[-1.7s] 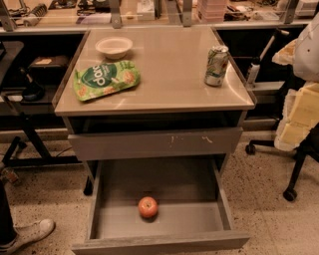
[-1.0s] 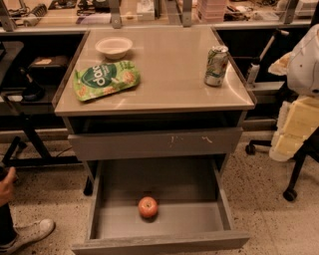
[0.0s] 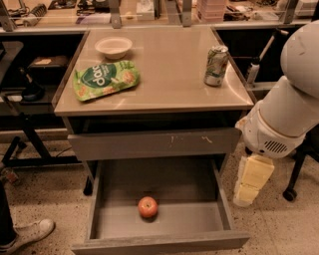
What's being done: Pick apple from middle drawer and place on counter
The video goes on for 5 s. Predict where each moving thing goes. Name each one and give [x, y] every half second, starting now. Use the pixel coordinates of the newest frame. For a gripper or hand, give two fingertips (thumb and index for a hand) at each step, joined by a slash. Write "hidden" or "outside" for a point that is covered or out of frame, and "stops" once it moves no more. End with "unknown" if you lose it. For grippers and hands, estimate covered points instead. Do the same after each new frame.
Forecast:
robot gripper with yellow fingers: [241, 204]/[237, 127] [211, 213]/[211, 143] [194, 217]/[197, 152] [184, 219]/[188, 158] [172, 220]/[178, 166] [164, 224]/[171, 171] [156, 225]/[164, 177] [150, 226]/[158, 181] [148, 223]/[158, 181] [146, 220]/[157, 180] [144, 222]/[155, 182]

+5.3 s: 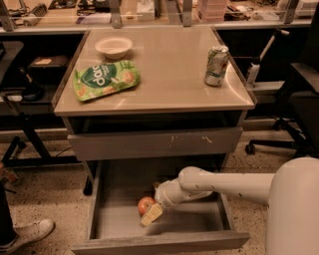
red apple: [148, 207] [148, 207] [148, 207] [147, 208] [147, 204] [147, 198] [149, 190] [148, 188] [146, 182] [143, 173] [143, 171]
robot gripper with yellow fingers: [143, 225]/[154, 184] [142, 224]/[152, 188] [141, 220]/[148, 193] [141, 217]/[146, 196] [141, 214]/[146, 192] [140, 208]/[145, 186] [140, 201]/[146, 178] [139, 199]/[145, 175] [137, 194]/[143, 169] [133, 187]/[141, 160] [133, 184]/[141, 156]

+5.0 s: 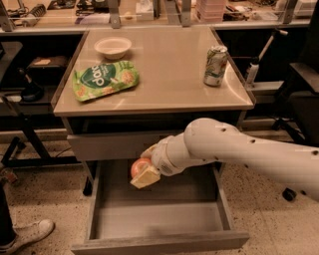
red apple: [143, 171] [141, 157] [138, 142] [140, 121] [146, 100] [153, 84] [159, 73] [160, 71] [158, 73] [156, 78] [156, 78]
robot gripper with yellow fingers: [133, 184]/[141, 156] [129, 172]/[138, 141] [126, 159]/[136, 127] [128, 137]/[139, 103] [134, 116]/[146, 83] [142, 98]/[152, 68] [149, 85]/[157, 57] [149, 82]/[158, 56] [148, 82]/[156, 59] [147, 86]/[155, 65] [147, 87]/[155, 65]
human hand: outside outside outside outside outside outside [3, 78]/[9, 83] [10, 84]/[15, 88] [15, 94]/[20, 98] [11, 99]/[16, 102] outside

